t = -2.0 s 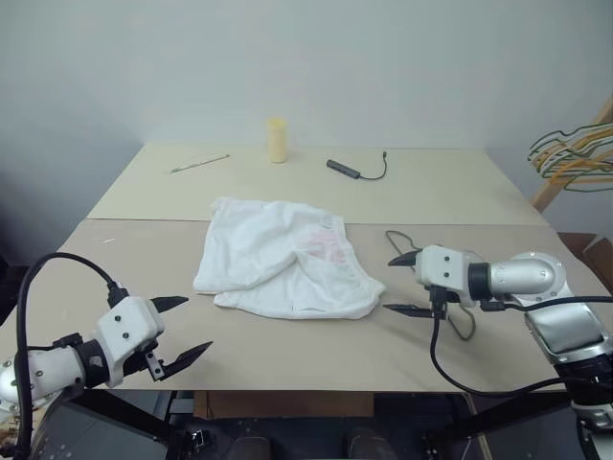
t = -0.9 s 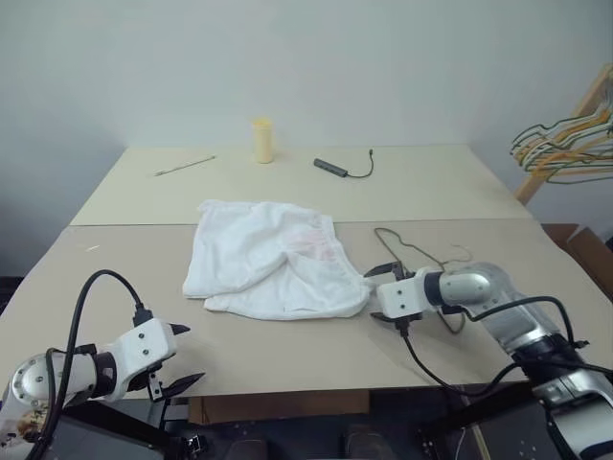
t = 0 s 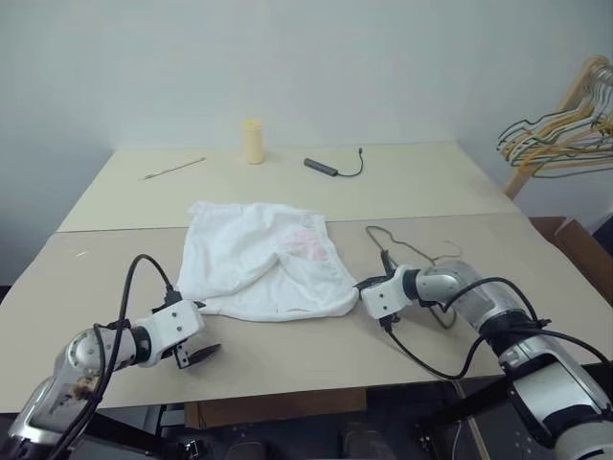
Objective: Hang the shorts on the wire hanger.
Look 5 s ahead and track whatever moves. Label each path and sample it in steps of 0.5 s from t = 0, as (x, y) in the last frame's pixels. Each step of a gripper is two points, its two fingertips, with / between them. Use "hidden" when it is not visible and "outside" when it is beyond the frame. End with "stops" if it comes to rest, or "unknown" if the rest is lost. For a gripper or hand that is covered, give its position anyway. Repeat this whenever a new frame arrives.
white shorts: (262, 263) (261, 265) (260, 268) (253, 275) (256, 314) (250, 314) (243, 251) (240, 155) (246, 262) (244, 291) (241, 318)
green wire hanger: (420, 269) (414, 267) (410, 266) (406, 264) (408, 265) (411, 266) (412, 266) (395, 260) (370, 255) (387, 259) (403, 263)
left gripper: (206, 305)/(221, 345) (219, 301)/(232, 325) (224, 311)/(230, 319) (201, 331)/(205, 335) (191, 402)/(193, 407) (179, 380)/(181, 384) (151, 243)/(155, 248) (114, 91)/(118, 96) (155, 319)/(156, 328) (155, 365)/(157, 395) (160, 398)/(164, 449)
right gripper: (353, 287)/(357, 292) (352, 290)/(355, 296) (351, 291)/(354, 296) (356, 296)/(358, 301) (370, 331)/(372, 335) (361, 317)/(362, 322) (353, 228)/(353, 234) (361, 110)/(358, 116) (334, 262)/(337, 271) (345, 290)/(356, 312) (359, 313)/(373, 345)

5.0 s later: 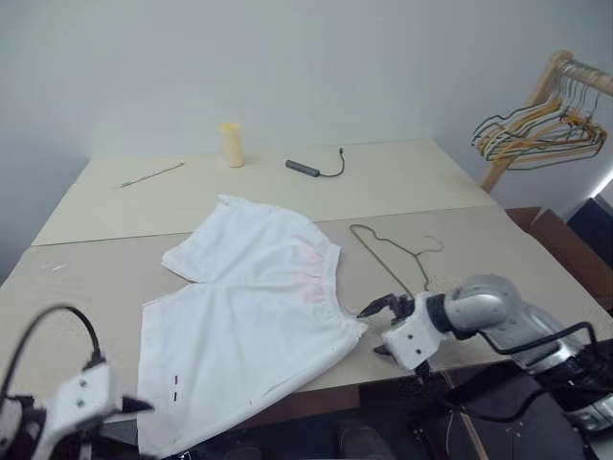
white shorts: (241, 318) (239, 321) (226, 322) (224, 322) (226, 322) (227, 322) (226, 322) stops
green wire hanger: (403, 264) (398, 262) (381, 258) (378, 249) (380, 230) (291, 158) (295, 164) (296, 178) (255, 133) (273, 147) (275, 145)
left gripper: (155, 407)/(159, 458) (223, 272)/(235, 324) (242, 288)/(248, 341) (250, 271)/(261, 314) (256, 221)/(279, 237) (293, 162)/(303, 161) (283, 164)/(287, 164) (284, 176)/(288, 176) (222, 139)/(227, 142) (241, 149)/(246, 151) (245, 150)/(249, 153)
right gripper: (356, 317)/(373, 350) (401, 252)/(383, 272) (386, 266)/(370, 286) (380, 274)/(373, 281) (380, 265)/(377, 270) (318, 216)/(315, 219) (322, 218)/(319, 221) (329, 208)/(306, 239) (358, 250)/(354, 270) (325, 260)/(325, 284) (320, 258)/(318, 267)

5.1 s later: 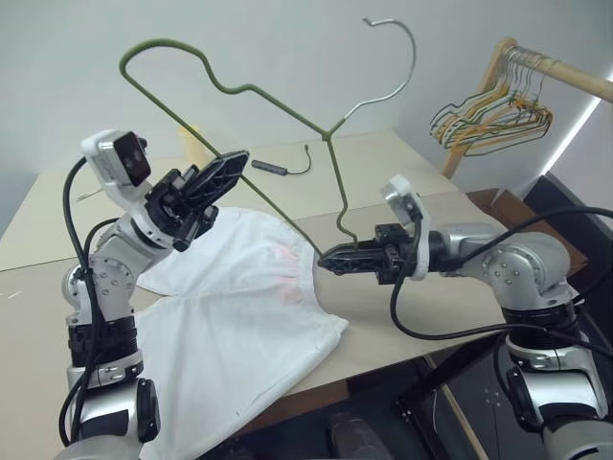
green wire hanger: (275, 145) (308, 151) (378, 233) (391, 292) (381, 288) (385, 285) (383, 286) (378, 284) (380, 283) (374, 279) (367, 277)
left gripper: (245, 150)/(250, 153) (265, 203)/(268, 221) (241, 273)/(251, 310) (232, 296)/(236, 337) (227, 304)/(232, 346) (229, 306)/(233, 348) (229, 305)/(234, 346) (229, 305)/(234, 347) (231, 305)/(237, 347) stops
right gripper: (319, 258)/(317, 264) (330, 254)/(328, 258) (390, 300)/(389, 304) (416, 353)/(415, 357) (401, 344)/(401, 349) (402, 339)/(402, 344) (401, 340)/(401, 345) (399, 340)/(399, 344) (403, 335)/(403, 340) stops

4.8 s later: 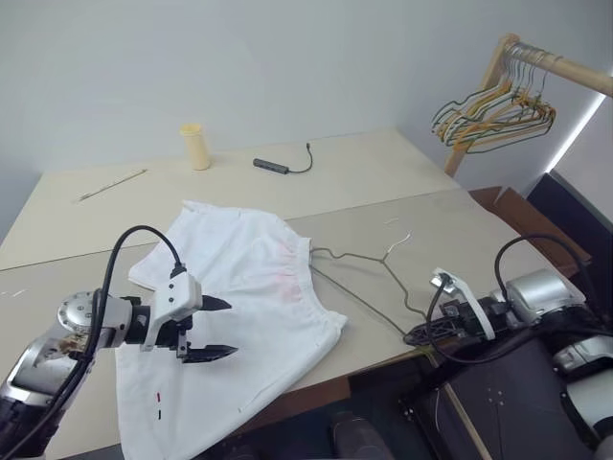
white shorts: (221, 319) (221, 319) (226, 316) (225, 319) (219, 322) (219, 321) (222, 316) (243, 303) (239, 302) (234, 311) (230, 316)
green wire hanger: (370, 281) (364, 271) (356, 275) (356, 288) (351, 288) (347, 266) (334, 259) (332, 240) (319, 219) (292, 233) (279, 241)
left gripper: (233, 307)/(239, 349) (234, 310)/(240, 353) (232, 312)/(239, 354) (235, 316)/(242, 356) (235, 312)/(244, 353) (236, 310)/(245, 351) (233, 311)/(242, 352) (232, 312)/(241, 353) (225, 145)/(246, 189) (235, 182)/(234, 224) (240, 212)/(236, 237)
right gripper: (403, 337)/(403, 342) (396, 325)/(396, 330) (394, 328)/(395, 333) (398, 342)/(399, 347) (392, 340)/(393, 345) (379, 320)/(380, 325) (359, 307)/(359, 311) (352, 290)/(352, 295) (353, 271)/(352, 275) (342, 274)/(341, 278) (336, 277)/(335, 280)

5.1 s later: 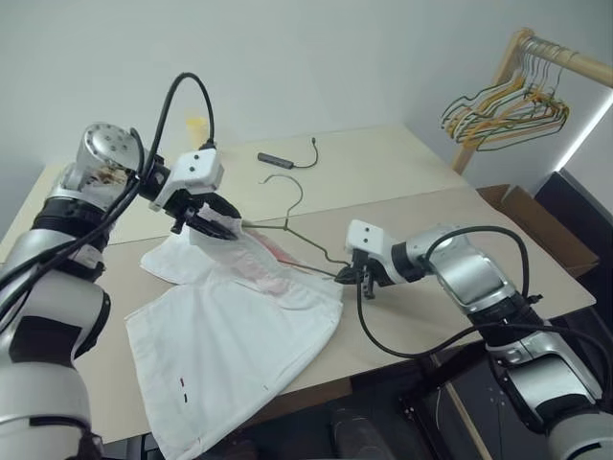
white shorts: (230, 316) (226, 319) (221, 320) (215, 319) (215, 318) (234, 314) (247, 313) (258, 305) (272, 289) (282, 276) (279, 284)
green wire hanger: (278, 242) (272, 238) (268, 235) (262, 227) (257, 225) (248, 227) (252, 230) (255, 224) (261, 214) (266, 205) (267, 218)
left gripper: (241, 218)/(238, 239) (237, 227)/(240, 239) (231, 231)/(237, 238) (225, 228)/(229, 234) (221, 227)/(225, 233) (212, 230)/(216, 235) (216, 233)/(220, 238) (219, 229)/(224, 233) (224, 220)/(228, 225) (228, 214)/(233, 218) (231, 227)/(236, 231)
right gripper: (335, 277)/(334, 281) (332, 268)/(331, 273) (335, 266)/(326, 278) (338, 278)/(323, 291) (329, 290)/(323, 297) (338, 278)/(337, 282) (350, 270)/(349, 274) (353, 258)/(352, 263) (349, 224)/(346, 229) (342, 196)/(339, 202) (329, 206)/(328, 213)

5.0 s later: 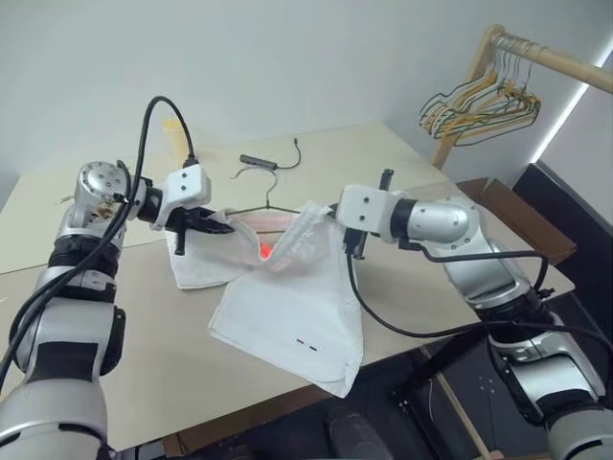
white shorts: (279, 284) (284, 289) (290, 292) (299, 289) (311, 279) (323, 268) (372, 267) (454, 252) (495, 229) (512, 227) (513, 230)
green wire hanger: (267, 218) (270, 224) (276, 226) (288, 220) (318, 205) (347, 189) (415, 191) (527, 188) (569, 144) (577, 154) (579, 159)
left gripper: (231, 227)/(236, 231) (233, 233)/(239, 237) (239, 233)/(245, 237) (244, 224)/(250, 231) (239, 194)/(248, 214) (235, 164)/(246, 196) (246, 152)/(261, 189) (256, 132)/(277, 160) (262, 130)/(285, 165) (265, 142)/(286, 178) (269, 148)/(289, 187)
right gripper: (329, 206)/(328, 213) (341, 211)/(333, 233) (340, 227)/(330, 250) (345, 238)/(336, 250) (367, 231)/(360, 239) (388, 223)/(384, 229) (436, 235)/(433, 241) (522, 233)/(518, 239) (548, 183)/(544, 189) (577, 184)/(573, 190) (579, 189)/(576, 195)

